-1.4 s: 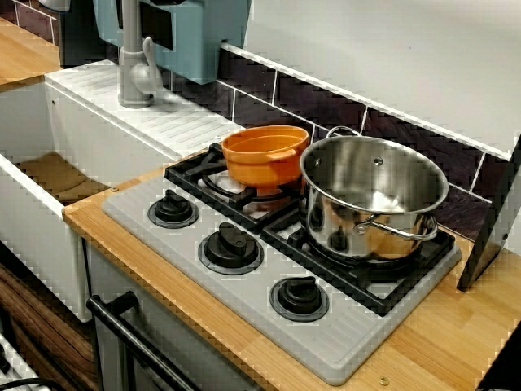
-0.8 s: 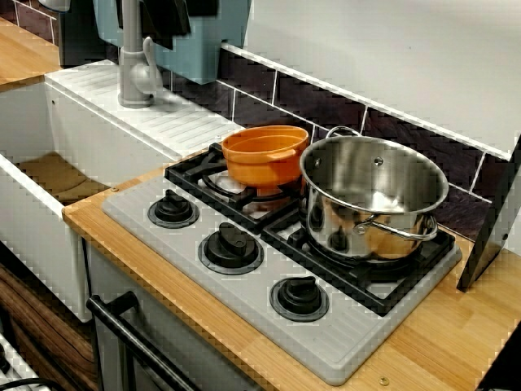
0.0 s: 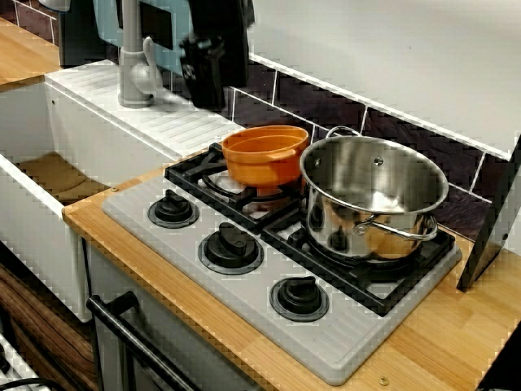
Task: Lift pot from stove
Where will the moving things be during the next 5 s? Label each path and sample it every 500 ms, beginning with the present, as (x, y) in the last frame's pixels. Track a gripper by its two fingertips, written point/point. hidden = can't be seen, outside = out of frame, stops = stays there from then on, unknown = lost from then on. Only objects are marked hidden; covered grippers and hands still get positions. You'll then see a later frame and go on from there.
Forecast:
small orange pot: (265, 156) (265, 156) (265, 156) (265, 156) (263, 153) (260, 146) (258, 118) (256, 85) (254, 55) (253, 28) (252, 2)
black robot gripper: (212, 108)/(236, 86) (220, 123)/(242, 100) (217, 143)/(240, 119) (228, 166)/(250, 138) (232, 180)/(250, 155) (236, 175)/(244, 163) (231, 150)/(238, 141) (224, 122)/(231, 112) (219, 92)/(226, 82) (216, 61)/(223, 51) (213, 29)/(221, 20)

